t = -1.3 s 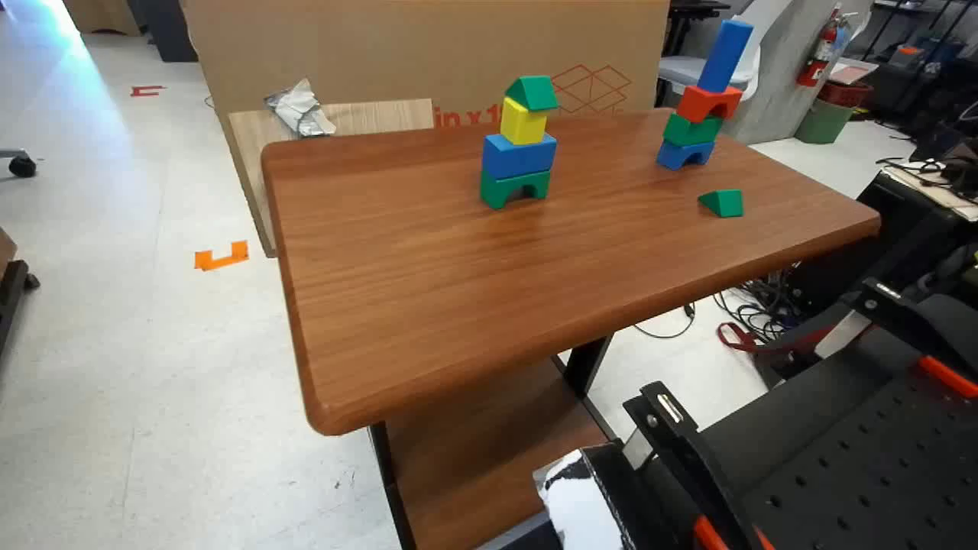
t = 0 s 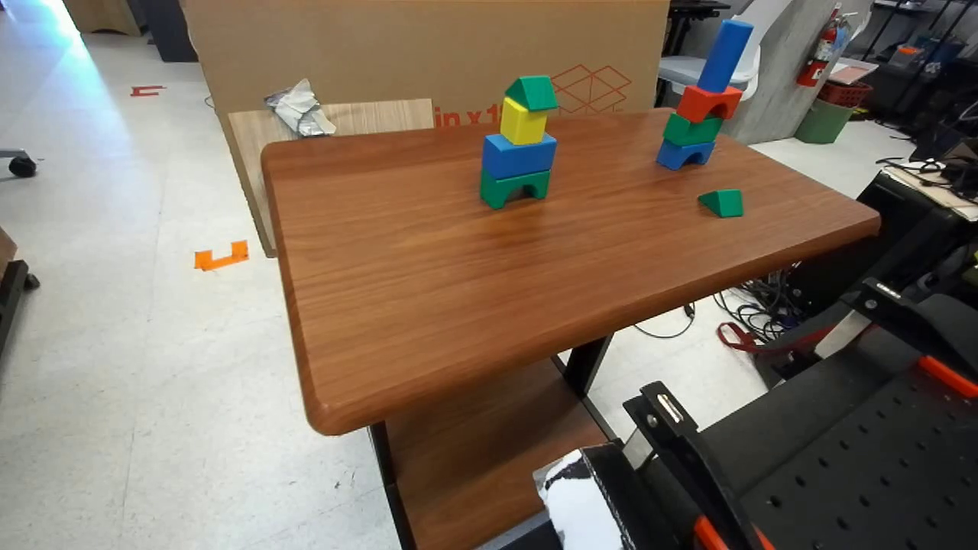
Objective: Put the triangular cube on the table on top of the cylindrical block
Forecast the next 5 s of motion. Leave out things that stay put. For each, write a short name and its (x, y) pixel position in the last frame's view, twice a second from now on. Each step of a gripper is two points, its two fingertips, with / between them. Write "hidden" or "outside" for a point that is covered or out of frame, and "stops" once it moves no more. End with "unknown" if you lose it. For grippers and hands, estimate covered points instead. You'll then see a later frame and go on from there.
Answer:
green triangular block: (723, 203) (723, 203) (723, 203) (723, 203) (723, 203) (723, 203) (723, 203) (723, 203) (736, 193) (752, 180) (773, 151)
black robot gripper: outside outside (867, 60)/(939, 59) (803, 112)/(876, 103) (748, 160)/(819, 142) (723, 182)/(791, 164) (709, 194)/(774, 180) (695, 207)/(757, 195) (711, 199)/(763, 190) (733, 187)/(775, 179) (758, 156)/(792, 152)

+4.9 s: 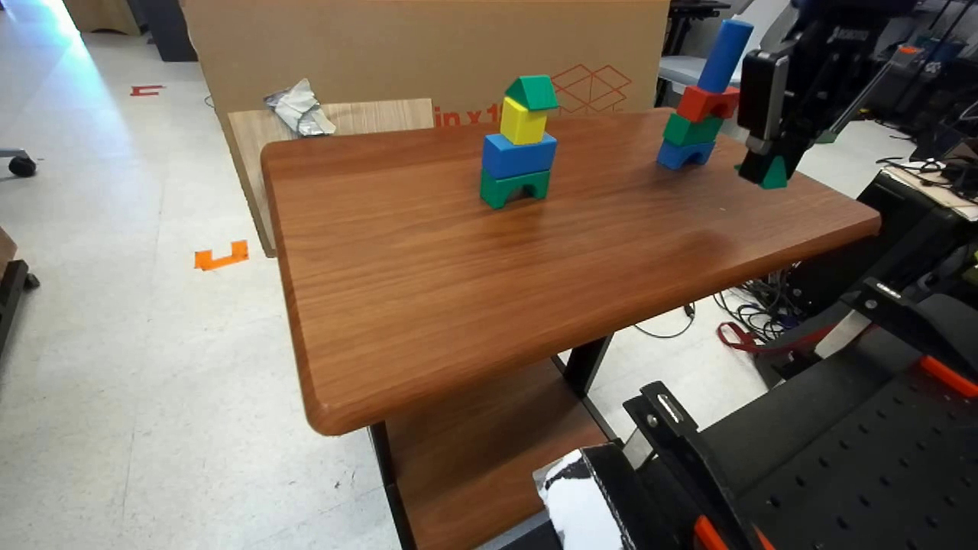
green triangular block: (764, 171) (786, 101) (799, 35) hidden hidden hidden hidden (736, 9) stops
black robot gripper: (750, 177)/(784, 171) (769, 104)/(804, 104) (779, 37)/(818, 40) outside outside outside outside (720, 10)/(754, 15) (707, 6)/(763, 15) outside outside

